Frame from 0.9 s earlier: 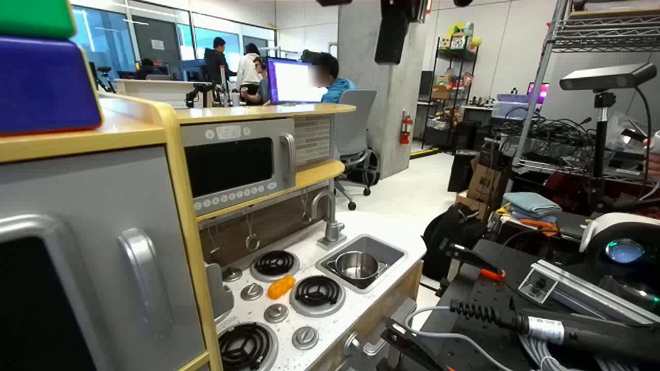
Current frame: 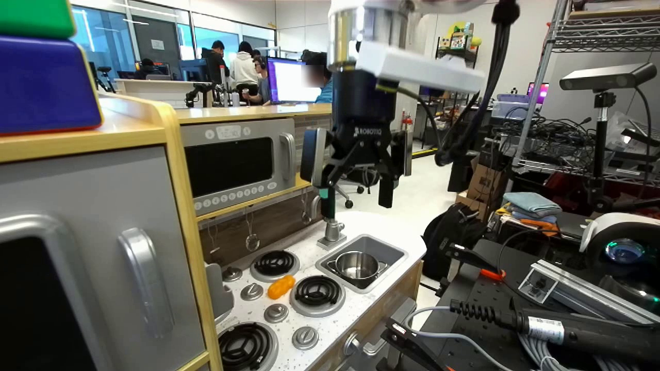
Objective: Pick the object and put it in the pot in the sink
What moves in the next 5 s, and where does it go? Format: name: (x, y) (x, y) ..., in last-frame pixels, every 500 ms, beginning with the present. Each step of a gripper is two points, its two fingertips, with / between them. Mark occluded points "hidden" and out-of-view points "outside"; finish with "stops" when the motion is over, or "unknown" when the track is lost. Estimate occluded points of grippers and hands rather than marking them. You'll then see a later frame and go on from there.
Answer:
gripper: (383, 206)/(331, 216) (391, 217)/(344, 224) (382, 211)/(337, 214) (399, 216)/(361, 214) (397, 223)/(360, 219) (359, 269)/(326, 251) (326, 285)/(300, 260) (308, 285)/(287, 259) (296, 287)/(278, 261) (285, 294)/(269, 267) (284, 302)/(276, 285)

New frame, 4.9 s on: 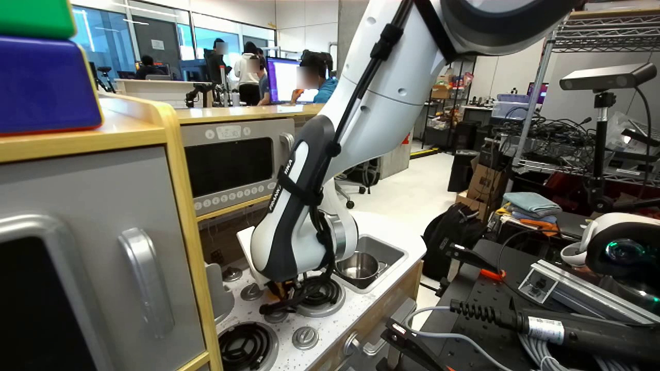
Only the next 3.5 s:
orange toy food piece: (279, 286) (276, 282) (280, 245) (350, 245) (357, 246) (360, 246) (354, 259) (349, 264)
gripper: (285, 303)/(274, 281) (283, 292)/(279, 285) (285, 257)/(281, 249) (356, 253)/(352, 247) (369, 252)/(365, 246) (365, 255)/(362, 249) (362, 262)/(358, 256) (361, 269)/(351, 255)

